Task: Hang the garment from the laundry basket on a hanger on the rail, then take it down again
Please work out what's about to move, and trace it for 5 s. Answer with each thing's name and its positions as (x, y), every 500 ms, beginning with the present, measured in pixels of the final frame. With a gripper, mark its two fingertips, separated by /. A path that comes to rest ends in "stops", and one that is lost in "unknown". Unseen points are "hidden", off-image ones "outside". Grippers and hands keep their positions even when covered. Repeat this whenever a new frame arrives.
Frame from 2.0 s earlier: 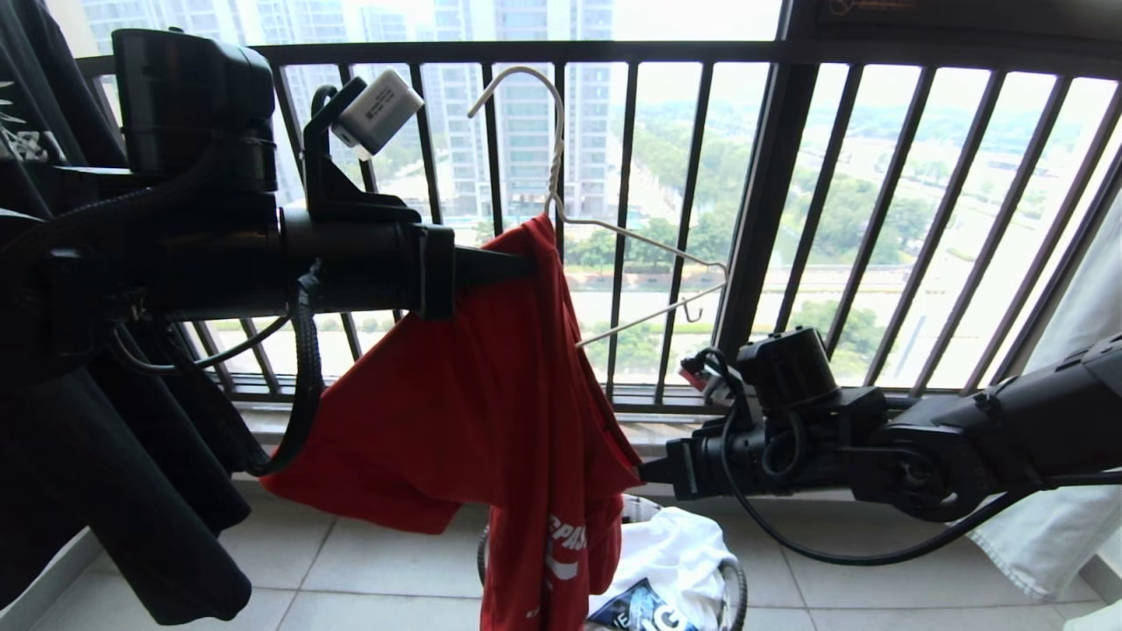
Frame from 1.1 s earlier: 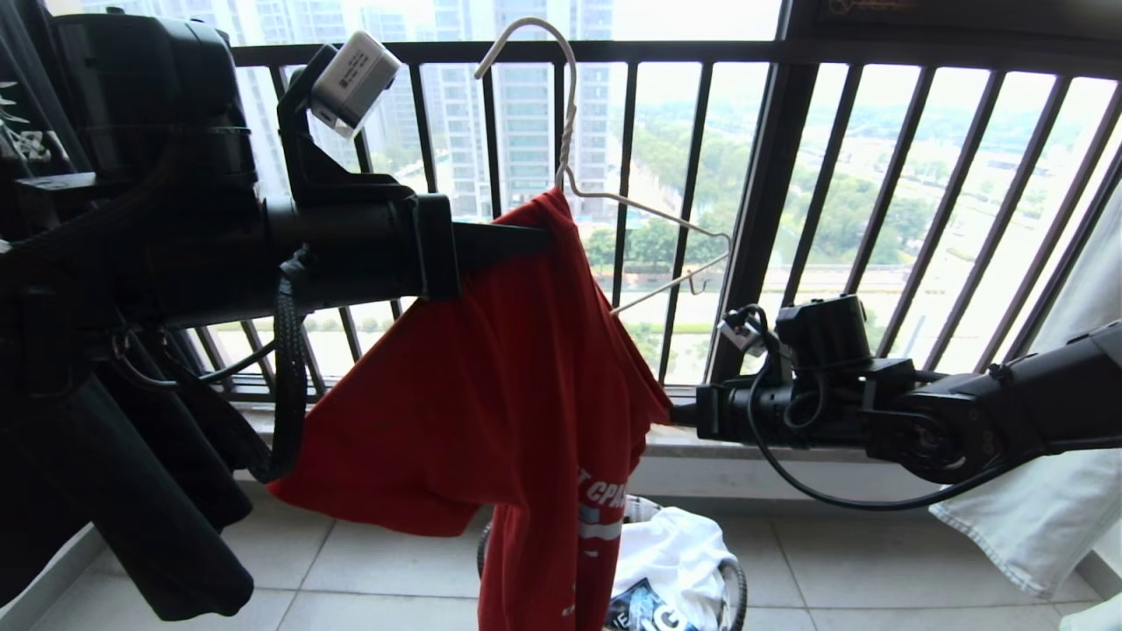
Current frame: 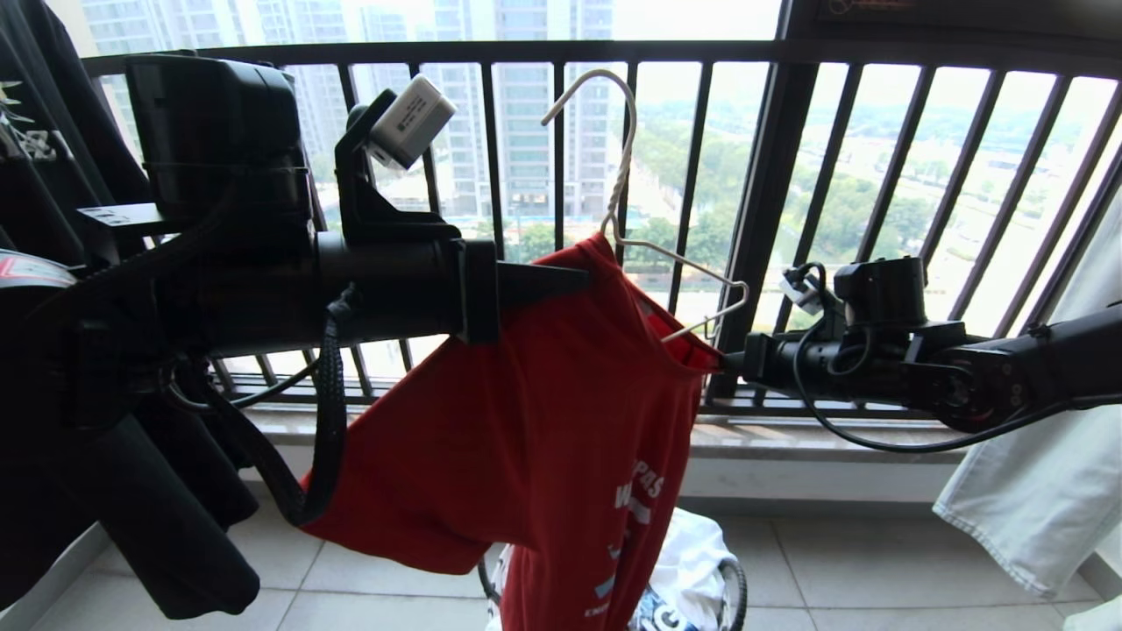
red T-shirt: (535, 447) (543, 452) (556, 458) (565, 462) (573, 466) (578, 472) (589, 477) (609, 477) (626, 471) (639, 462) (648, 447)
white wire hanger: (594, 259) (606, 271) (620, 289) (628, 301) (633, 311) (641, 323) (650, 335) (660, 341) (664, 344) (664, 342) (666, 319)
robot's left gripper: (579, 272)/(585, 272) (584, 278)/(589, 278) (599, 296)/(605, 297) (604, 305)/(609, 306) (609, 314)/(614, 315) (619, 326)/(625, 328) (623, 337)/(629, 340) (634, 341)/(639, 343) (643, 362)/(648, 364) (643, 347)/(648, 348) (650, 321)/(655, 322)
robot's right gripper: (713, 364)/(714, 364) (734, 367)/(735, 367) (750, 365)/(751, 365) (772, 370)/(773, 370) (787, 369)/(788, 369) (785, 367)/(786, 368) (796, 359)/(797, 359) (802, 344)/(803, 345) (794, 312)/(795, 313) (771, 258)/(772, 258) (735, 217)/(736, 217)

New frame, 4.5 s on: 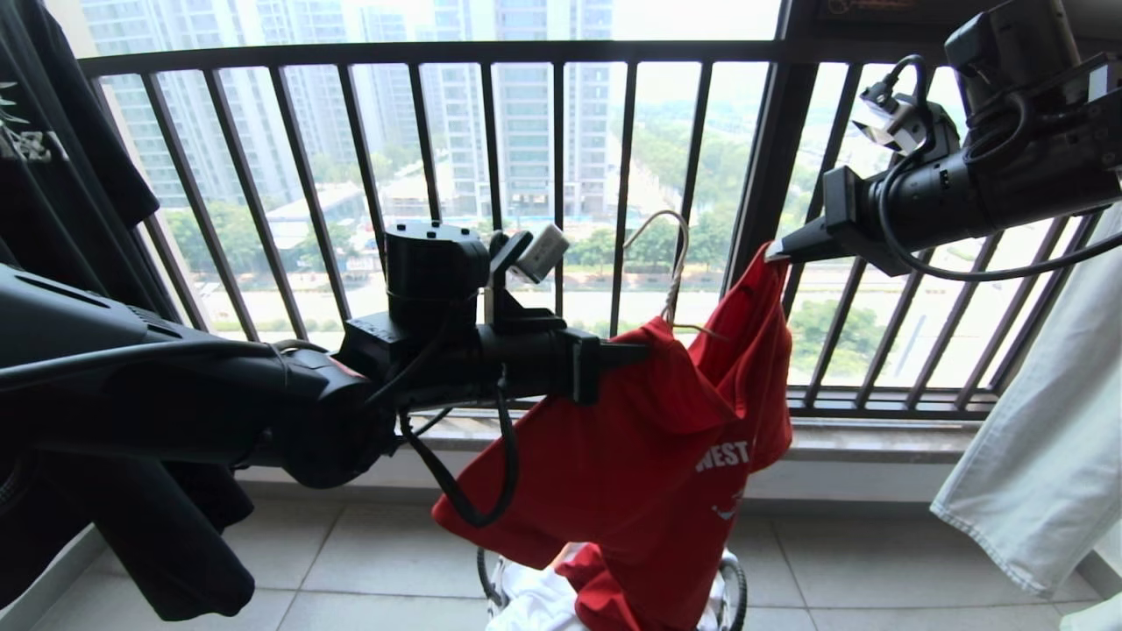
red T-shirt: (640, 461) (649, 446) (658, 431) (659, 428) stops
white wire hanger: (664, 342) (666, 317) (668, 292) (668, 283) (668, 279) (665, 256) stops
robot's left gripper: (643, 345)/(648, 347) (650, 319)/(655, 320) (648, 305)/(652, 306) (646, 301)/(651, 302) (647, 298)/(651, 299) (644, 279)/(649, 280) (644, 282)/(648, 283) (644, 284)/(648, 285) (644, 281)/(648, 282) (643, 279)/(648, 280) (638, 274)/(642, 274)
robot's right gripper: (768, 255)/(770, 255) (733, 215)/(734, 216) (721, 205)/(722, 206) (699, 213)/(701, 213) (645, 255)/(647, 255) (613, 273)/(615, 273) (637, 267)/(639, 267) (667, 279)/(669, 278) (674, 291)/(676, 290) (654, 297)/(699, 276) (644, 289)/(740, 246)

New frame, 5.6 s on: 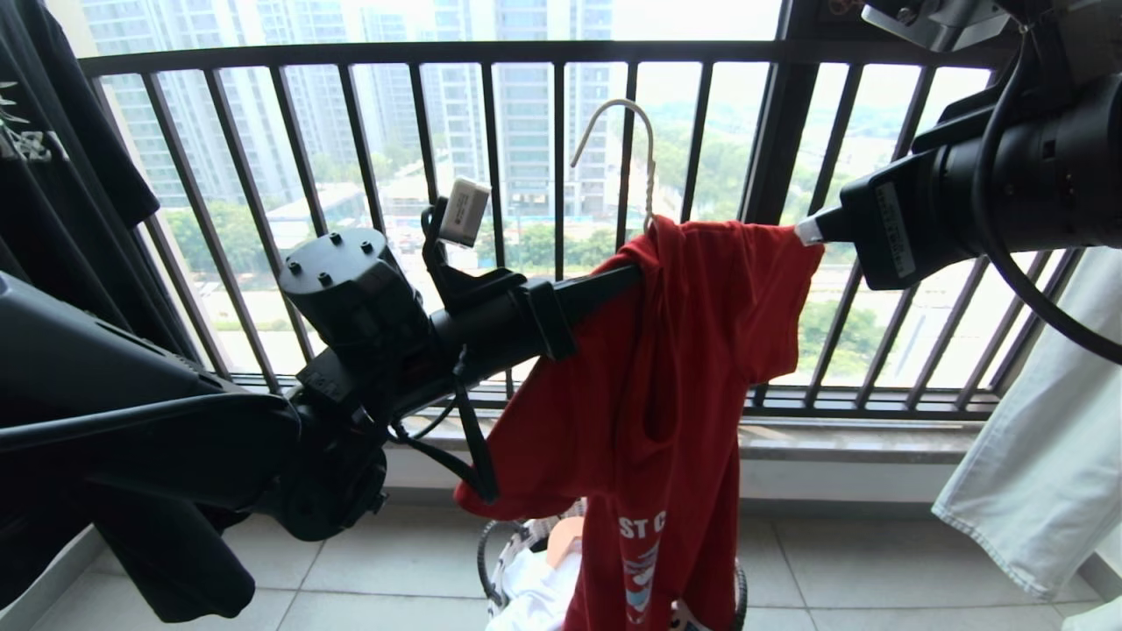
red T-shirt: (656, 417) (656, 433) (658, 455) (658, 467) (653, 464) (648, 457) (645, 451) (643, 445) (647, 444) (652, 447) (643, 437)
white wire hanger: (656, 249) (669, 269) (676, 295) (672, 310) (664, 302) (654, 288) (643, 278) (632, 269) (627, 273) (628, 283) (623, 269)
robot's left gripper: (633, 267)/(637, 267) (638, 281)/(642, 281) (643, 313)/(646, 314) (629, 340)/(630, 342) (624, 329)/(625, 331) (610, 317)/(611, 320) (595, 294)/(595, 297) (585, 275)/(585, 277) (571, 254)/(571, 255) (573, 253)/(573, 253) (556, 230)/(556, 231)
robot's right gripper: (803, 231)/(820, 224) (858, 227)/(860, 225) (840, 246)/(841, 244) (830, 308)/(830, 247) (782, 373)/(768, 259) (723, 395)/(706, 261) (685, 411)/(669, 272) (658, 380)/(650, 279) (655, 336)/(654, 329) stops

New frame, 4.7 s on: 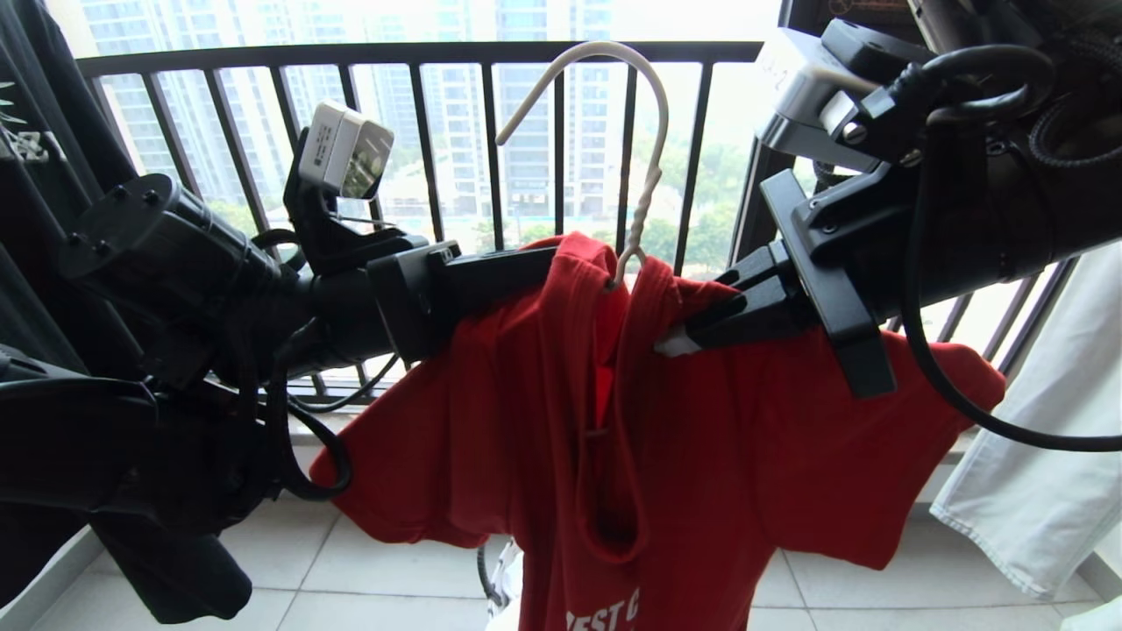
red T-shirt: (652, 447) (639, 432) (640, 429) (640, 438) (679, 421) (721, 404) (763, 386) (810, 377) (859, 386) (876, 401) (910, 420)
white wire hanger: (628, 282) (621, 263) (622, 256) (624, 259) (682, 232) (744, 202) (806, 172) (877, 154) (933, 158) (960, 180) (1017, 200)
robot's left gripper: (572, 249)/(572, 250) (552, 237)/(551, 238) (544, 234)/(543, 235) (551, 232)/(540, 241) (528, 213)/(516, 219) (501, 195)/(501, 195) (491, 196)/(490, 196) (427, 206)/(427, 203) (351, 270)/(353, 270) (328, 277)/(330, 277) (291, 282)/(293, 282)
robot's right gripper: (655, 336)/(654, 328) (644, 318)/(644, 311) (648, 305)/(648, 298) (652, 301)/(652, 295) (675, 282)/(676, 277) (731, 247)/(732, 243) (800, 215)/(803, 212) (864, 204)/(867, 201) (913, 213)/(917, 211) (936, 234)/(941, 232) (991, 254)/(997, 251)

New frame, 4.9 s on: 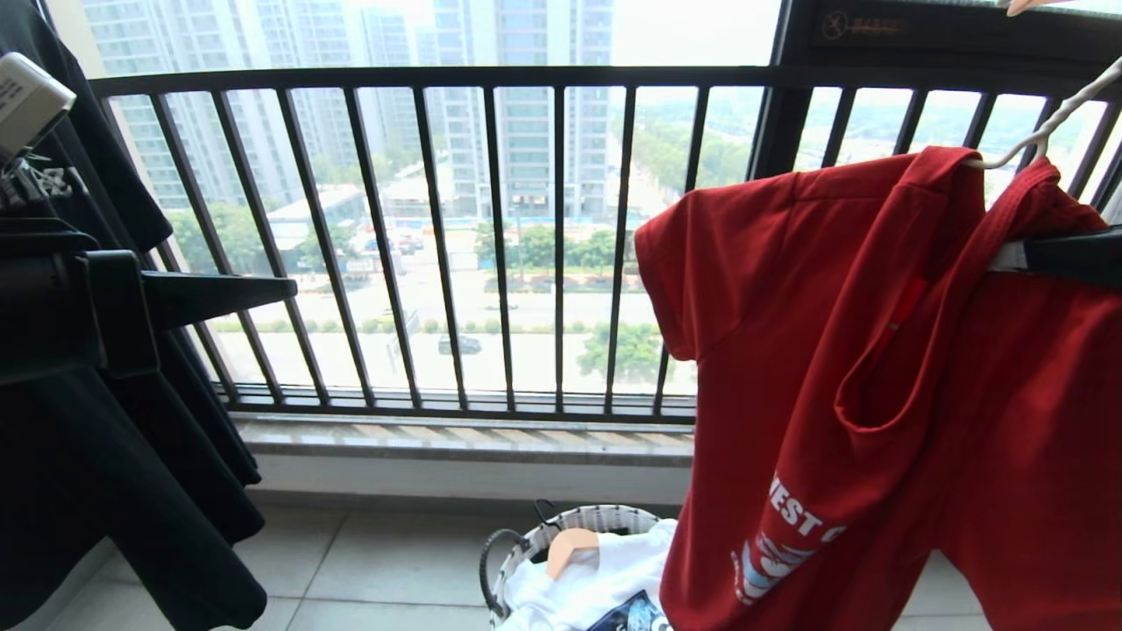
red T-shirt: (908, 417) (920, 438) (936, 469) (945, 488) (947, 491) (949, 489) (953, 490) (956, 494) (958, 489) (960, 473) (952, 431)
white wire hanger: (1013, 196) (1038, 226) (1061, 273) (1076, 302) (1082, 306) (1087, 303) (1093, 305) (1097, 310) (1101, 306) (1107, 292) (1093, 249)
robot's left gripper: (292, 283)/(294, 283) (291, 289)/(294, 289) (295, 301)/(298, 302) stops
robot's right gripper: (986, 251)/(991, 249) (1005, 280)/(1010, 278) (1030, 330)/(1035, 328) (1053, 366)/(1058, 363) (1062, 364)/(1067, 362) (1064, 365)/(1069, 362) (1077, 366)/(1082, 364) (1079, 373)/(1084, 370) (1088, 377)/(1093, 374) (1094, 362)/(1100, 359) (1067, 299)/(1073, 297)

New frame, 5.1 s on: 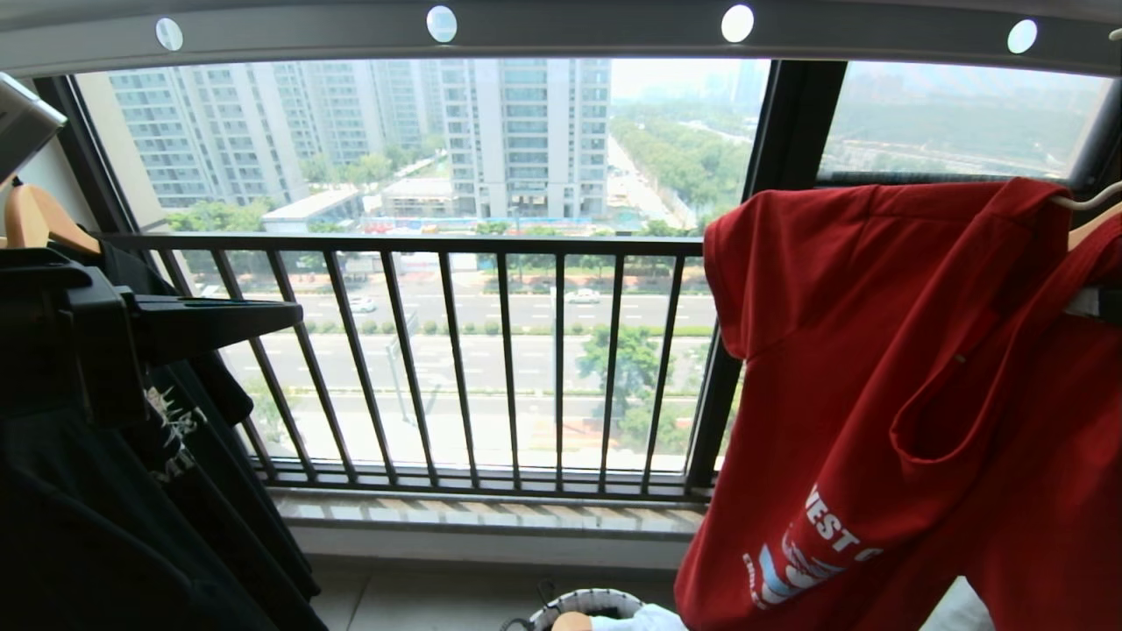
red T-shirt: (950, 424) (939, 418) (931, 401) (924, 385) (917, 377) (911, 373) (904, 380) (903, 389) (905, 394) (901, 403) (895, 402)
white wire hanger: (1090, 242) (1063, 225) (1050, 209) (1039, 192) (1024, 187) (1003, 188) (979, 196) (971, 204) (974, 209) (979, 210) (969, 205)
robot's left gripper: (296, 306)/(298, 307) (293, 304)/(295, 305) (282, 300)/(284, 301) stops
robot's right gripper: (1062, 292)/(1069, 290) (1027, 278)/(1034, 276) (1025, 265)/(1032, 264) (1014, 238)/(1021, 237) (1000, 236)/(1007, 235) (981, 235)/(988, 234) (961, 242)/(968, 241) (953, 259)/(960, 258) (942, 267)/(973, 261) (940, 267)/(1030, 251) (1033, 275)/outside

